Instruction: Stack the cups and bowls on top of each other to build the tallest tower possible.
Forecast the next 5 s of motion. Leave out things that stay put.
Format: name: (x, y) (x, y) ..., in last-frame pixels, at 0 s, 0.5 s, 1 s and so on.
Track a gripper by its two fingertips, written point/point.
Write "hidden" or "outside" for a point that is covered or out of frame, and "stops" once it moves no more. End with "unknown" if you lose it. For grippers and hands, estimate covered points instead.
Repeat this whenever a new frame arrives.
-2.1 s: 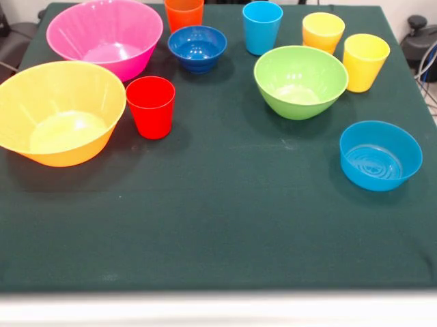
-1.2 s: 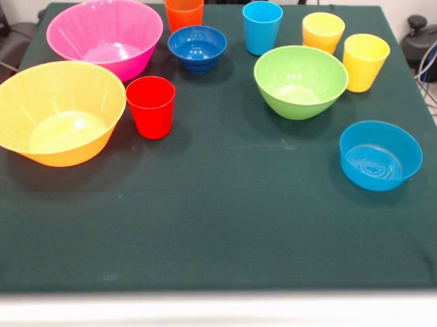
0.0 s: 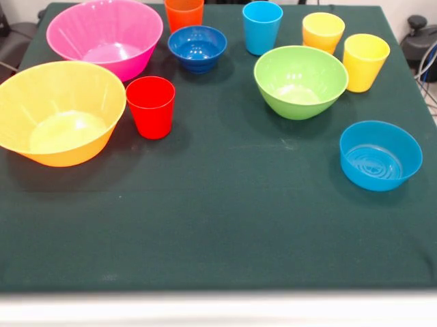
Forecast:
gripper: outside outside outside outside outside outside (329, 6)/(300, 4) (327, 50)/(299, 47) (322, 89)/(294, 87) (312, 100)/(285, 97) (292, 94)/(265, 90)

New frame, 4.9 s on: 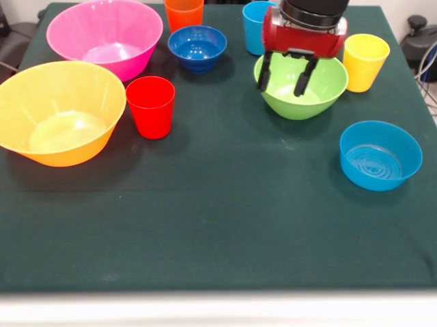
green bowl: (300, 82) (300, 82) (300, 82) (299, 83) (293, 92) (294, 93) (293, 95) (287, 99) (281, 98) (272, 97) (272, 97)
gripper: (295, 96)/(267, 92) (271, 81)/(244, 77) (254, 71)/(229, 68) (259, 59)/(236, 58) (281, 57)/(259, 59) (299, 61)/(276, 63) (302, 57)/(277, 59) (289, 57)/(264, 58) (268, 54)/(243, 53) (262, 50)/(236, 49) (263, 47)/(237, 46)

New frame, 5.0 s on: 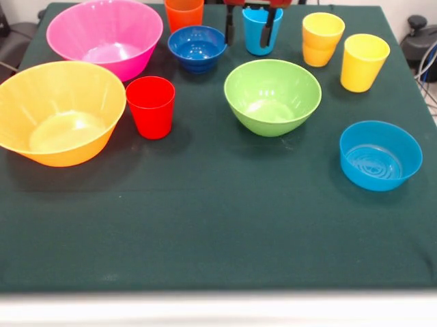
green bowl: (272, 97) (272, 97) (272, 97) (271, 94) (264, 84) (268, 88) stops
gripper: (263, 48)/(237, 46) (262, 61)/(237, 60) (260, 76)/(235, 75) (253, 89)/(229, 87) (242, 103)/(217, 101) (238, 101)/(213, 98) (237, 97)/(211, 94) (240, 100)/(214, 98) (241, 103)/(216, 101) (242, 105)/(219, 103) (246, 110)/(223, 109)

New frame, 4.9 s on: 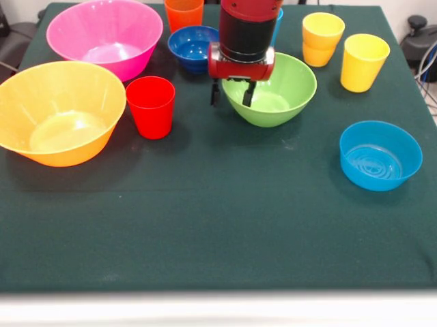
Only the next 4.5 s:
green bowl: (269, 89) (272, 89) (272, 89) (271, 94) (271, 97) (272, 98) (278, 105) (290, 115) (308, 120) (318, 123)
light blue bowl: (380, 155) (380, 155) (380, 155) (380, 155) (380, 155) (380, 155) (380, 155) (380, 155) (392, 159) (401, 162)
gripper: (245, 109)/(222, 107) (242, 111)/(228, 110) (242, 110)/(228, 109) (241, 115)/(229, 114) (239, 117)/(230, 117) (240, 117)/(230, 117) (245, 123)/(236, 123) (255, 134)/(251, 134) (270, 136)/(270, 136) (281, 134)/(281, 134)

